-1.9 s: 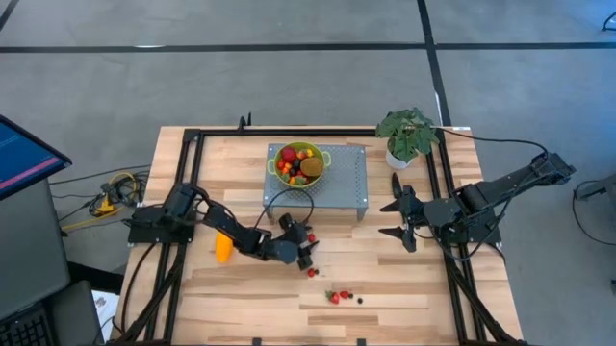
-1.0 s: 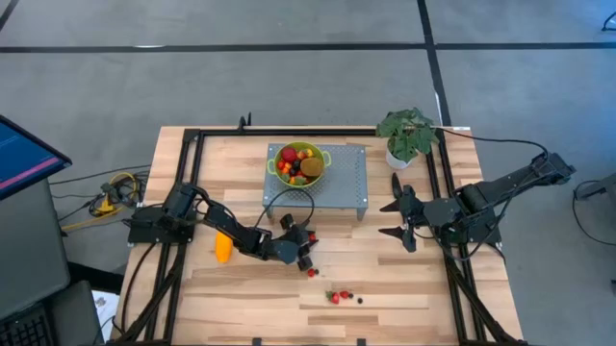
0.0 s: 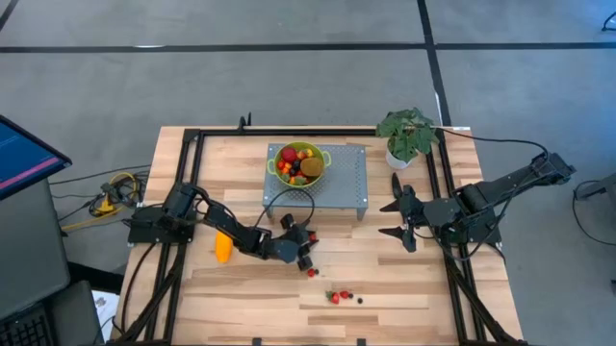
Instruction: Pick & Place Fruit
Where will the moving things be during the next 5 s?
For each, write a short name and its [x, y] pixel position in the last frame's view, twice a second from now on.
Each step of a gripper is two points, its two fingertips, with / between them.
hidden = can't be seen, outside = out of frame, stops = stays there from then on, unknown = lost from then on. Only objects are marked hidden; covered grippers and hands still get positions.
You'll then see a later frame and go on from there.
small red raspberry: [312, 236] [318, 248] [318, 266] hidden hidden hidden [257, 149] [263, 155] [255, 158] stops
robot's left gripper: [314, 234]/[316, 240] [321, 246]/[323, 253] [318, 220]/[319, 226] [302, 227]/[302, 233] [307, 235]/[307, 245] [308, 236]/[307, 246] [294, 204]/[296, 213] [248, 125]/[255, 131] [242, 116]/[247, 121] [246, 134]/[249, 140] [251, 147]/[253, 154]

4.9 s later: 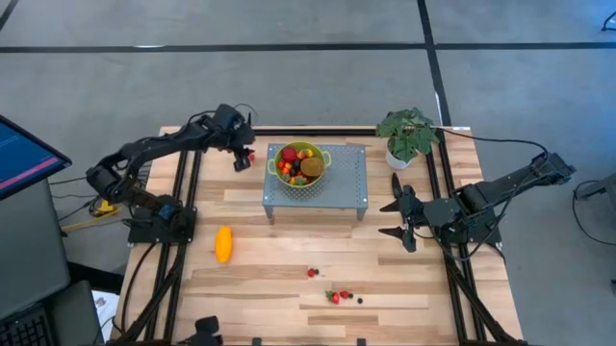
small red raspberry: [251, 157] [250, 158] [259, 154] [265, 152] hidden hidden hidden [266, 151] [266, 150] hidden hidden
robot's left gripper: [251, 145]/[253, 152] [249, 150]/[252, 162] [253, 157]/[256, 167] [251, 153]/[253, 164] [255, 155]/[254, 166] [264, 149]/[262, 160] [262, 148]/[267, 158] [261, 153]/[269, 160] stops

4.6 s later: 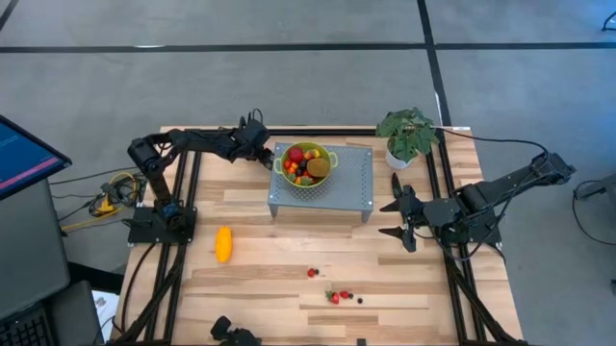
small red raspberry: hidden hidden hidden [256, 138] [271, 147] [286, 156] [295, 162] stops
robot's left gripper: [263, 154]/[268, 157] [263, 154]/[268, 157] [263, 149]/[267, 152] [255, 136]/[260, 140] [274, 156]/[276, 160] [296, 163]/[297, 170] [300, 158]/[302, 166] [298, 153]/[301, 168] [293, 202]/[290, 217] [287, 257]/[280, 269] [291, 266]/[285, 277]

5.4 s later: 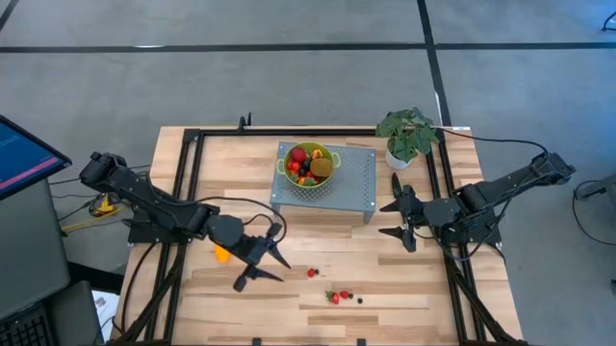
red strawberry: [311, 273] [311, 273] [311, 273] [311, 273] [311, 273] [311, 273] [310, 265] [307, 224] [303, 183] [299, 152] [300, 154]
robot's left gripper: [290, 270]/[284, 281] [293, 277]/[286, 289] [312, 266]/[304, 289] [315, 264]/[309, 286] [315, 264]/[312, 282] [314, 268]/[313, 277] [314, 268]/[313, 276] [319, 265]/[318, 273] [322, 211]/[323, 220] [303, 144]/[307, 151] [303, 149]/[307, 157]

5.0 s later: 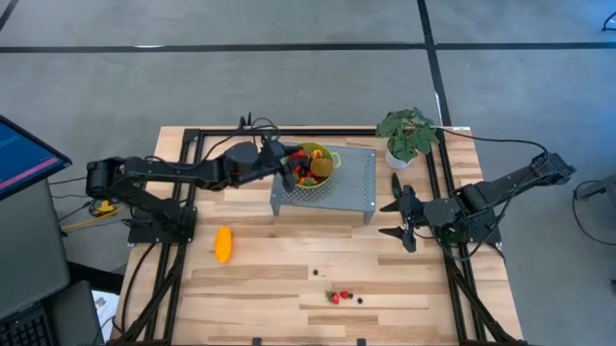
red strawberry: [300, 154] [291, 167] stops
robot's left gripper: [303, 149]/[307, 157] [302, 150]/[309, 161] [308, 168]/[314, 184] [312, 206]/[313, 224] [312, 213]/[313, 231] [307, 254]/[302, 272] [301, 286]/[293, 303] [309, 279]/[304, 295] [317, 262]/[315, 277] [319, 264]/[318, 277] [318, 270]/[317, 274]

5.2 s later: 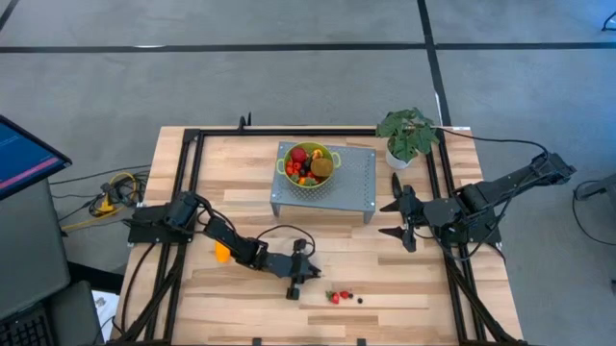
dark blueberry: [316, 273] [316, 273] [310, 236] [304, 200] [298, 173] [293, 163] [294, 163] hidden hidden hidden hidden
robot's left gripper: [318, 271]/[317, 274] [318, 271]/[318, 274] [327, 268]/[327, 272] [330, 227]/[330, 232] [303, 158]/[306, 162] [297, 160]/[300, 163] [298, 161]/[300, 165] [297, 158]/[302, 168] [300, 166]/[306, 179] [305, 202]/[305, 217] [292, 244]/[289, 257]

